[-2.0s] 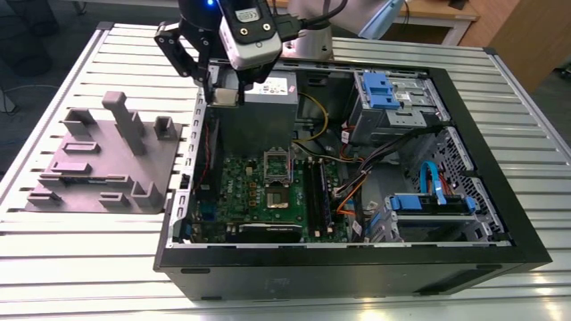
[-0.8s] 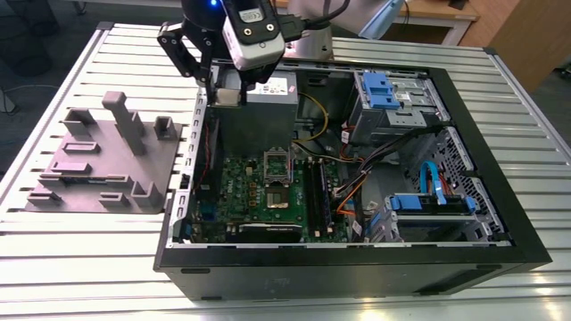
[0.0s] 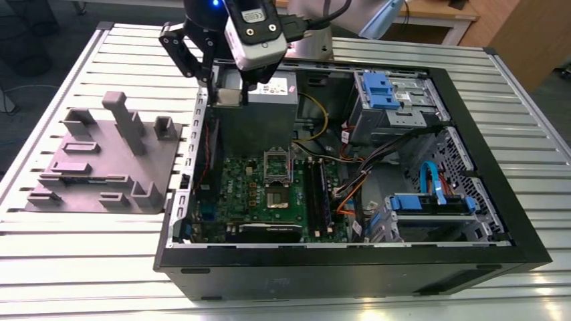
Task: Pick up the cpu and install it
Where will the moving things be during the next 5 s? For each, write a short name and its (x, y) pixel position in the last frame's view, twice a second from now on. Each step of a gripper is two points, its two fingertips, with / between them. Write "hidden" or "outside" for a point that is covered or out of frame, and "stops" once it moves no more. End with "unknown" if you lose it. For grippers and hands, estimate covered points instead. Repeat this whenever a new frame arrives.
square silver CPU chip: (228, 97) (230, 97) (231, 97) (232, 97) (233, 98) (235, 98) (238, 98) (239, 99) (240, 101) (242, 103) (251, 103)
gripper: (246, 104)/(218, 102) (247, 104)/(219, 102) (247, 104)/(220, 102) (248, 104)/(221, 102) (249, 104)/(222, 102) (250, 104)/(222, 102) (255, 104)/(227, 103) (256, 104)/(228, 103) (256, 108)/(228, 106) (258, 109)/(230, 107) (267, 109)/(240, 108)

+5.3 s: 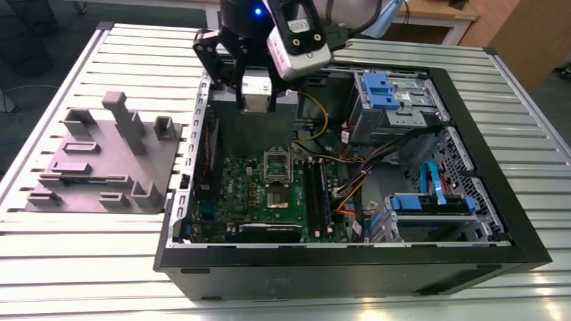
square silver CPU chip: (256, 103) (258, 103) (259, 103) (261, 103) (264, 103) (266, 104) (268, 104) (268, 104) (270, 105) stops
gripper: (272, 109)/(244, 108) (274, 110)/(247, 108) (275, 110)/(247, 108) (277, 110)/(249, 108) (279, 110)/(251, 108) (281, 110)/(254, 108) stops

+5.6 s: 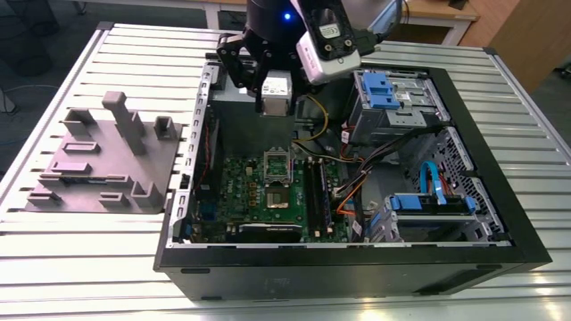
square silver CPU chip: (276, 107) (279, 107) (280, 107) (280, 107) (280, 107) (280, 111) (279, 115) (278, 119) stops
gripper: (290, 112)/(263, 111) (295, 112)/(267, 111) (295, 112)/(268, 111) (295, 113)/(268, 111) (295, 113)/(268, 111) (295, 116)/(268, 114) (294, 121)/(267, 120) stops

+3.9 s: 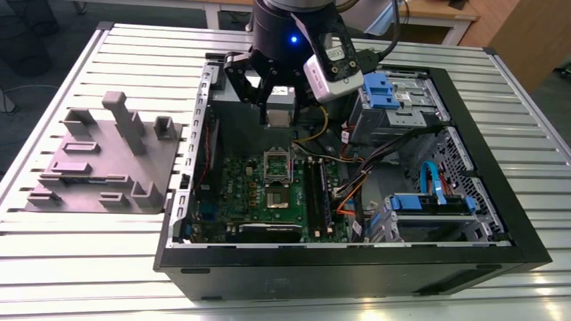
square silver CPU chip: (278, 119) (278, 119) (278, 121) (278, 125) (279, 127) (280, 130) (281, 132) (281, 133) (281, 134) (282, 140) (283, 144)
gripper: (293, 123)/(267, 122) (293, 123)/(267, 122) (293, 124)/(267, 123) (293, 130)/(267, 129) (295, 134)/(269, 133) (295, 138)/(270, 137) (296, 138)/(271, 137) (296, 138)/(271, 137) (296, 138)/(271, 137) (296, 145)/(271, 144) (299, 149)/(274, 148)

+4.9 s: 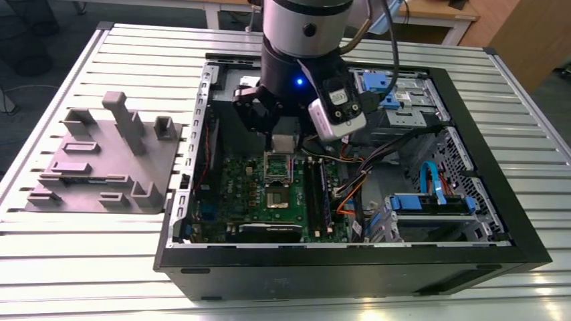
square silver CPU chip: (283, 144) (283, 147) (283, 151) (283, 155) (282, 160) (282, 164) (282, 164) (282, 165) (282, 167) (282, 171) (282, 175)
gripper: (298, 148)/(273, 148) (299, 152)/(274, 151) (299, 156)/(274, 155) (298, 159)/(274, 159) (297, 163)/(273, 162) (297, 167)/(273, 167) (297, 168)/(273, 167) (297, 168)/(273, 167) (297, 171)/(273, 170) (297, 174)/(274, 174) (297, 177)/(274, 177)

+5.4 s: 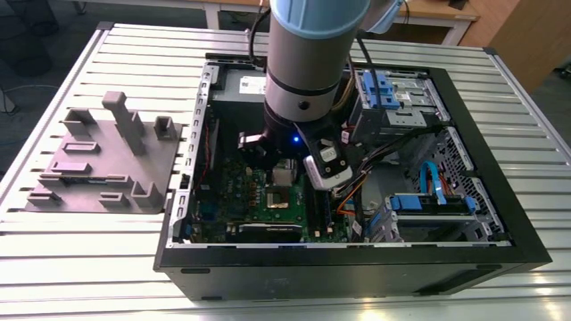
square silver CPU chip: (282, 177) (282, 180) (281, 183) (281, 186) (281, 188) (281, 191) (281, 193) stops
gripper: (297, 181)/(274, 181) (297, 184)/(274, 184) (296, 188)/(274, 187) (296, 190)/(274, 190) (296, 193)/(274, 193) (296, 195)/(274, 195) (295, 197)/(274, 197) stops

